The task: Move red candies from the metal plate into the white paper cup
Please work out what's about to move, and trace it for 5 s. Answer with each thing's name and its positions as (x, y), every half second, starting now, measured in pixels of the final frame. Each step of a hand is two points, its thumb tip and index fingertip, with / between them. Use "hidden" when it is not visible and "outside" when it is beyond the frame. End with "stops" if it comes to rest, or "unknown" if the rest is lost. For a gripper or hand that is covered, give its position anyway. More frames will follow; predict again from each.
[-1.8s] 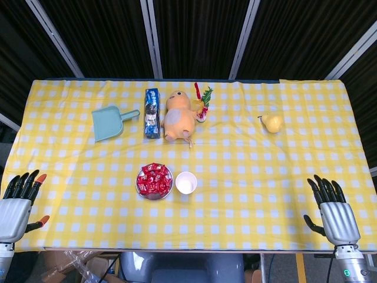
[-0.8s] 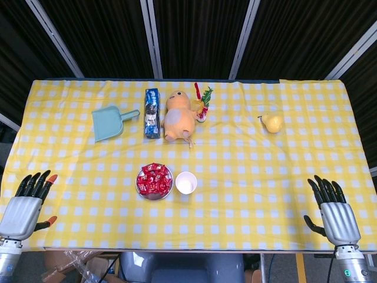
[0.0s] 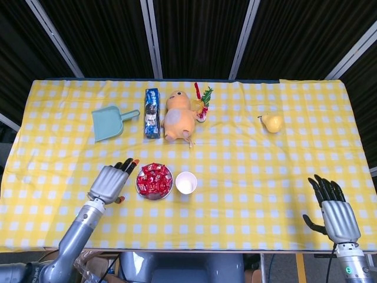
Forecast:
red wrapped candy: (159, 169) (159, 169) (159, 171) hidden hidden (169, 174) (183, 177) (195, 183) (195, 186) stops
left robot hand: (124, 198)/(138, 161) (139, 195)/(151, 163) (148, 193)/(158, 167) (150, 191)/(158, 174) (148, 184)/(153, 173) (157, 180)/(165, 167) (179, 181)/(187, 170) (190, 187)/(198, 177) (189, 188)/(197, 178) (188, 189)/(197, 173) (186, 191)/(199, 167)

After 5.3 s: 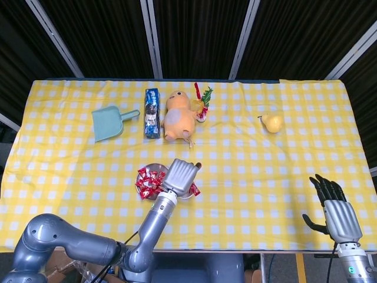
red wrapped candy: (195, 189) (199, 188) (205, 185) stops
handful of red candies: (153, 179) (153, 179) (153, 179) hidden (153, 179) hidden hidden (158, 178) (176, 180) (188, 187) (188, 189)
left robot hand: (185, 192)/(200, 165) (184, 192)/(199, 166) (181, 191)/(197, 166) (160, 194)/(173, 164) (148, 198)/(159, 169) (154, 196)/(162, 175) (153, 188)/(159, 177) (154, 184)/(162, 171) (172, 185)/(181, 171) (183, 192)/(192, 181) (184, 194)/(193, 180)

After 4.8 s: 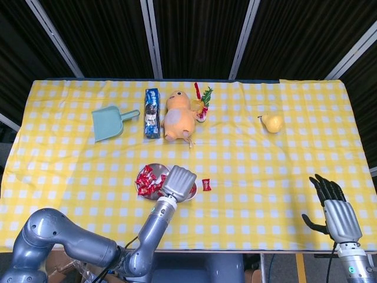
handful of red candies: (165, 182) (165, 182) hidden (165, 182) (165, 182) (166, 182) (167, 184) (164, 183) (171, 178) (184, 183) (187, 188)
left robot hand: (184, 193)/(193, 183) (183, 194)/(194, 176) (179, 193)/(193, 168) (164, 191)/(177, 161) (149, 197)/(161, 167) (156, 199)/(168, 172) (161, 193)/(169, 179) (159, 189)/(167, 177) (166, 184)/(174, 170) (179, 188)/(187, 175) (182, 193)/(192, 179)

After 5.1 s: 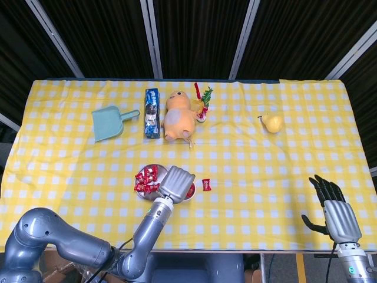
white paper cup: (185, 189) (185, 189) (185, 189) (185, 189) (185, 189) (185, 189) (185, 189) (186, 189) (184, 195) (183, 199) (183, 199)
handful of red candies: (184, 190) (184, 190) (184, 190) (184, 190) (184, 190) (184, 190) (184, 190) (186, 190) (183, 196) (182, 200) (182, 200)
handful of red candies: (186, 189) (186, 189) (186, 189) (186, 189) (186, 189) (186, 189) (186, 189) (187, 189) (185, 195) (184, 199) (184, 199)
handful of red candies: (187, 189) (186, 189) (186, 190) (186, 190) (186, 190) (186, 190) (186, 190) (187, 190) (185, 196) (183, 200) (183, 200)
left robot hand: (183, 193)/(193, 180) (177, 195)/(189, 174) (172, 195)/(187, 165) (172, 198)/(190, 166) (171, 199)/(186, 172) (167, 199)/(187, 164) (174, 202)/(194, 170) (177, 203)/(195, 177) (175, 209)/(193, 182) (173, 213)/(194, 183) (174, 203)/(196, 172)

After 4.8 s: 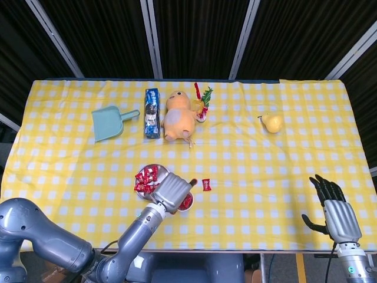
red wrapped candy: (206, 185) (206, 185) (206, 185) (206, 185) (206, 185) hidden hidden (206, 183) (189, 198) (190, 202) (184, 199)
left robot hand: (173, 213)/(196, 181) (176, 187)/(196, 159) (203, 181)/(215, 162) (206, 185)/(219, 169) (208, 189)/(221, 177) (209, 188)/(217, 181) (209, 183)/(218, 176) (204, 185)/(213, 177) (187, 199)/(197, 190) (186, 203)/(197, 193) (183, 202)/(199, 180)

